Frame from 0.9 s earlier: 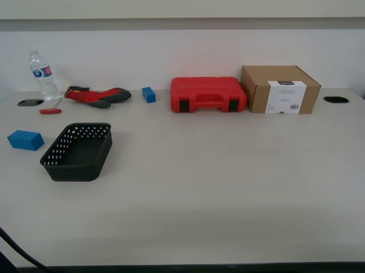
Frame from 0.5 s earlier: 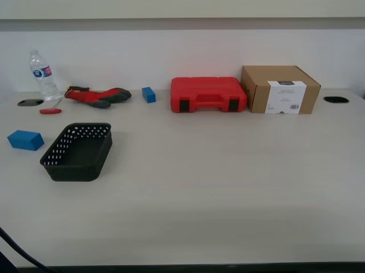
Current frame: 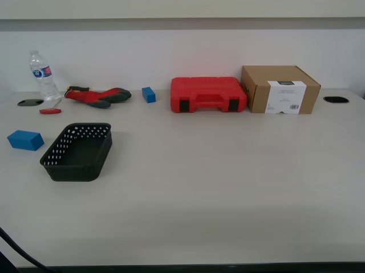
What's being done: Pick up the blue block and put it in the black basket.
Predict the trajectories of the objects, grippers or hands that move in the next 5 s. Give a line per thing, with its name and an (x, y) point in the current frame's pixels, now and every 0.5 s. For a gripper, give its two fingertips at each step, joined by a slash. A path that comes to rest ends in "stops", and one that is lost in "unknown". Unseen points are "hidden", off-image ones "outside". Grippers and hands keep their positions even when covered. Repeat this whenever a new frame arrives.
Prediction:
blue block: (26, 140) (26, 140) (26, 140) (26, 140) (26, 140) (31, 136) (46, 123) (61, 89) (72, 105) (81, 135) (90, 147)
robot's left gripper: outside (10, 90)/(10, 90) (21, 124)/(21, 124) (40, 134)/(40, 134) (25, 130)/(25, 130) (4, 136)/(29, 119) (50, 143)/(58, 135) (72, 66)/(83, 65) (68, 134)/(82, 133) (77, 148)/(90, 147) (72, 148)/(88, 147)

